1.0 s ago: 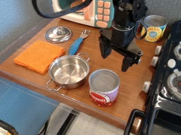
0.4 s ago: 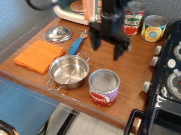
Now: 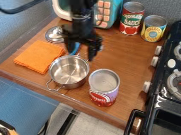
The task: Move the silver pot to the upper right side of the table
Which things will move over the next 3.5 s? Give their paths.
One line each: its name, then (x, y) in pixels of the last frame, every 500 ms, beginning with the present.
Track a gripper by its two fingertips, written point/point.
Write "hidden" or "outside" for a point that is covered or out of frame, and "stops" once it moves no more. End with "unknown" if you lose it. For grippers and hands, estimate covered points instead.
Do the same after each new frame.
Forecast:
silver pot: (69, 72) (69, 72) (69, 72) (71, 74) (80, 60) (100, 50) (118, 48) (133, 48)
black robot gripper: (70, 53)/(90, 61) (46, 64)/(63, 72) (47, 71)/(58, 77) (51, 72)/(56, 77) (60, 58)/(64, 62) (80, 50)/(84, 53) (98, 50)/(103, 51) (113, 49)/(118, 50)

